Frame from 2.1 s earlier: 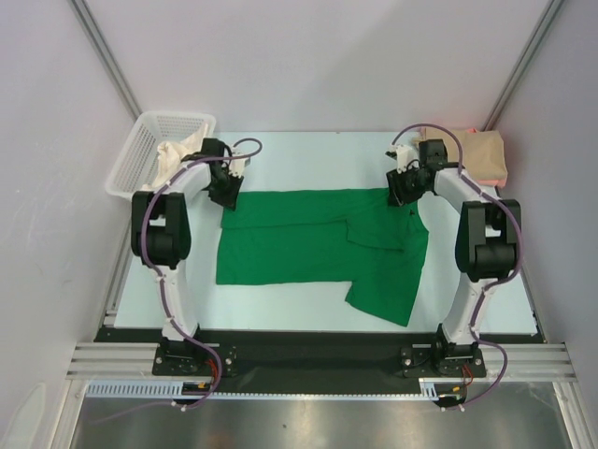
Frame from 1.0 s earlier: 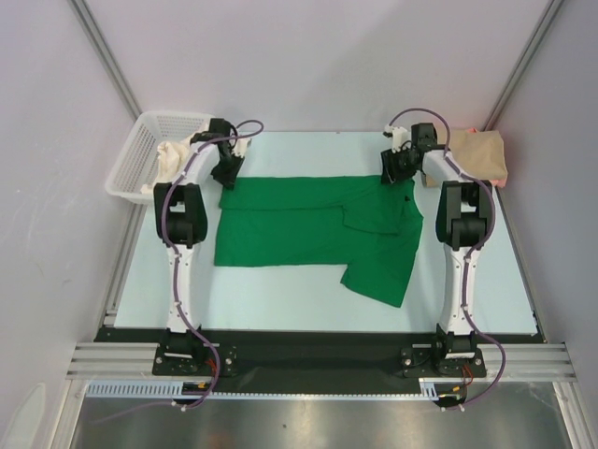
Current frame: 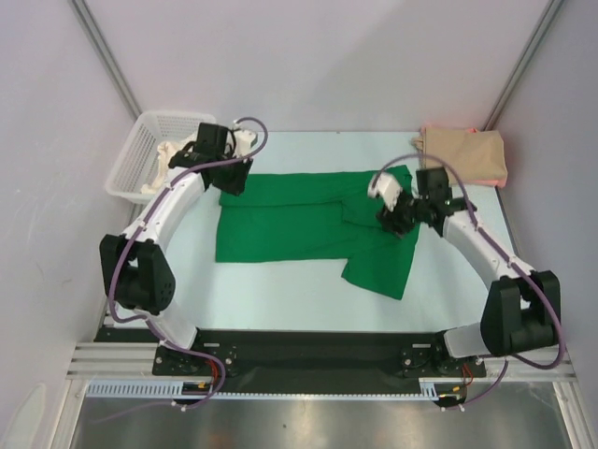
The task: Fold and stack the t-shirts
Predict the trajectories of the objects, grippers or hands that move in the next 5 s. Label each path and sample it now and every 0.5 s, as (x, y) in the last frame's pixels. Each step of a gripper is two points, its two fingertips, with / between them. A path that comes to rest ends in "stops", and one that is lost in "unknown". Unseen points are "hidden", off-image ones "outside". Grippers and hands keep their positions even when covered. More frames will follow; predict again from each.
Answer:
green t-shirt: (324, 223) (324, 223) (324, 223) (324, 223) (324, 223) (324, 223) (324, 223) (325, 222) (324, 218) (323, 210) (322, 204)
robot's left gripper: (234, 185)/(244, 190) (231, 222)/(239, 225) (222, 223)/(231, 225) (219, 222)/(227, 225) (217, 229)/(225, 231) (217, 239)/(225, 241) (214, 254)/(221, 256) (220, 263)/(220, 263) (219, 248)/(219, 248) (216, 231)/(216, 231) (218, 223)/(218, 223)
robot's right gripper: (383, 227)/(391, 211) (404, 293)/(404, 275) (403, 300)/(402, 287) (401, 302)/(398, 290) (398, 305)/(395, 295) (399, 300)/(398, 296) (398, 296)/(398, 296) (397, 296)/(397, 296) (397, 260)/(397, 260) (411, 222)/(411, 222) (403, 196)/(403, 196)

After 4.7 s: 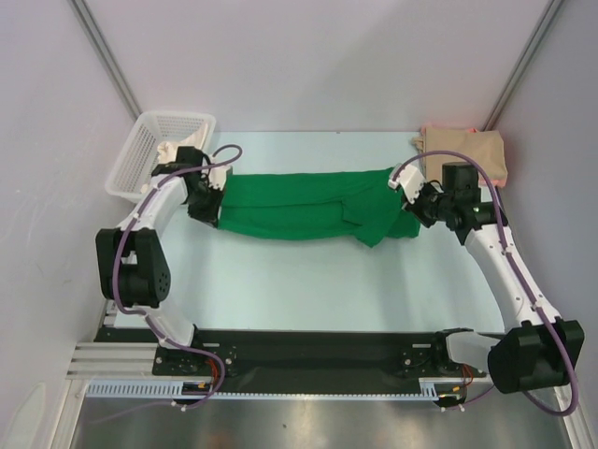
robot's left gripper: (216, 226)/(216, 226) (219, 215)/(219, 215) (208, 181)/(215, 183) (225, 210)/(231, 212) (227, 222)/(231, 224) (226, 224)/(230, 225) (225, 224)/(229, 225) (225, 224)/(229, 225) (223, 215)/(227, 217) (222, 222)/(226, 224) (221, 223)/(225, 226)
robot's right gripper: (409, 208)/(409, 208) (402, 185)/(402, 185) (390, 164)/(399, 154) (381, 193)/(389, 183) (373, 207)/(379, 200) (371, 204)/(377, 198) (365, 201)/(370, 194) (350, 161)/(356, 155) (368, 180)/(374, 174) (353, 203)/(358, 198) (343, 185)/(349, 178)

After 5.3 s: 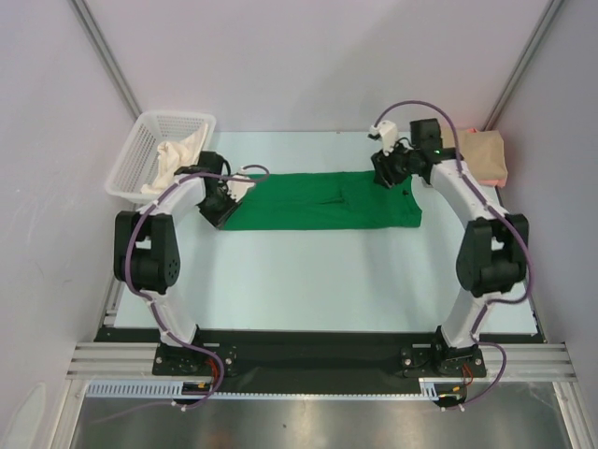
green t-shirt: (320, 200) (320, 200) (320, 200) (320, 202) (317, 211) (312, 224) (308, 232) (307, 234) stops
robot's left gripper: (217, 224)/(222, 228) (222, 223)/(226, 227) (222, 226)/(225, 229) (224, 230)/(224, 230) (226, 258)/(226, 258) (230, 287)/(230, 287) (238, 303)/(238, 303) (241, 310)/(241, 310) (246, 309)/(246, 309) (248, 313)/(248, 313) (253, 315)/(253, 315)
robot's right gripper: (373, 182)/(382, 173) (381, 203)/(390, 194) (384, 202)/(393, 193) (387, 206)/(396, 197) (388, 200)/(397, 193) (389, 206)/(399, 199) (393, 221)/(402, 214) (385, 213)/(394, 207) (378, 207)/(386, 200) (371, 168)/(379, 162) (368, 173)/(377, 168)

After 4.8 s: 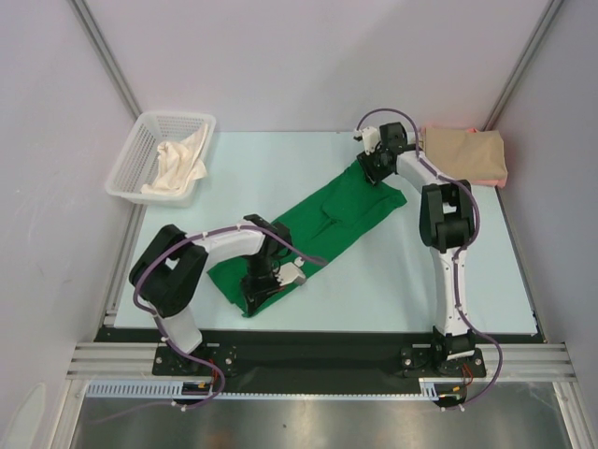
green t-shirt: (306, 237) (306, 237) (306, 238) (308, 237) (314, 232) (319, 230) (319, 230) (319, 230) (319, 230) (320, 228) (323, 221)
robot's left gripper: (251, 315)/(251, 315) (258, 313)/(258, 313) (258, 318)/(258, 318) (290, 324)/(290, 324) (320, 318)/(320, 318) (350, 291)/(351, 297) (293, 239)/(299, 244) (277, 244)/(284, 246) (272, 244)/(279, 246) (271, 245)/(277, 247) (265, 245)/(272, 248)
robot's right gripper: (368, 179)/(377, 174) (364, 173)/(372, 168) (359, 167)/(359, 167) (336, 154)/(336, 154) (328, 140)/(328, 140) (333, 123)/(357, 114) (341, 163)/(365, 159) (361, 184)/(378, 187) (361, 175)/(368, 176) (361, 171)/(362, 171) (353, 158)/(356, 158)

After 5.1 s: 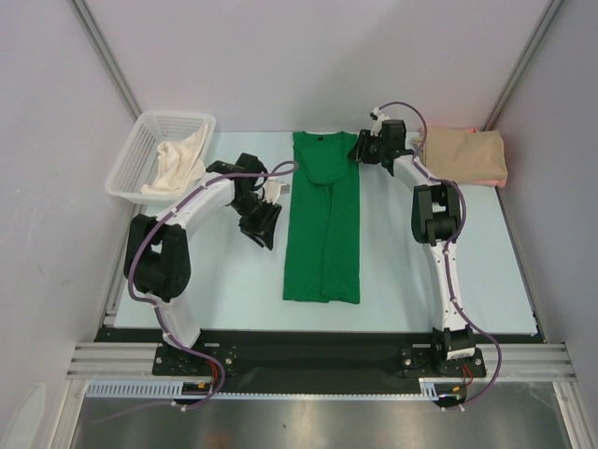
green t-shirt: (323, 219) (323, 219) (323, 219) (323, 219) (323, 219) (323, 219) (324, 211) (325, 198) (325, 190) stops
robot's left gripper: (265, 245)/(272, 248) (248, 243)/(260, 244) (262, 278)/(274, 275) (276, 285)/(285, 284) (282, 292)/(290, 292) (288, 294)/(288, 294) (289, 272)/(289, 272) (291, 231)/(291, 231) (290, 214)/(290, 214) (290, 196)/(293, 196) (265, 206)/(283, 205)
robot's right gripper: (350, 156)/(358, 157) (363, 187)/(377, 191) (357, 279)/(369, 284) (357, 290)/(367, 294) (353, 292)/(362, 296) (355, 296)/(355, 296) (360, 282)/(360, 282) (365, 236)/(365, 236) (360, 209)/(360, 209) (353, 186)/(359, 187) (362, 216)/(374, 219)

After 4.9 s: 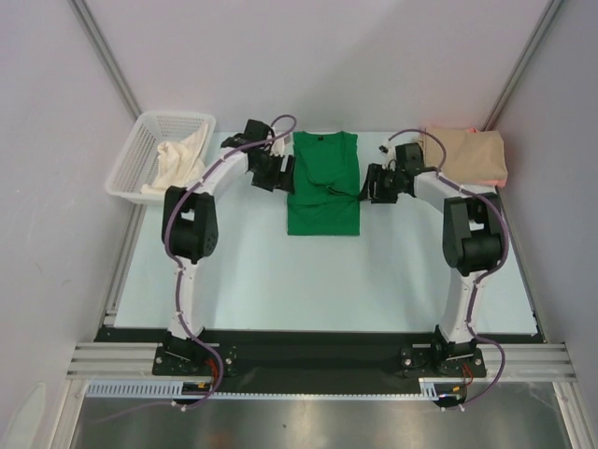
robot's left gripper: (274, 191)/(293, 193) (273, 238)/(288, 231) (284, 238)/(297, 232) (292, 233)/(293, 233) (292, 219)/(292, 219) (287, 224)/(287, 224) (293, 187)/(293, 187) (280, 154)/(294, 156) (297, 183)/(306, 182) (301, 197)/(311, 195) (302, 198)/(314, 198)
robot's right gripper: (359, 199)/(371, 201) (357, 229)/(368, 233) (352, 230)/(361, 233) (351, 232)/(353, 233) (352, 220)/(352, 220) (357, 230)/(357, 230) (356, 196)/(356, 196) (349, 159)/(365, 162) (354, 177)/(368, 182) (347, 179)/(357, 183) (349, 185)/(350, 185)

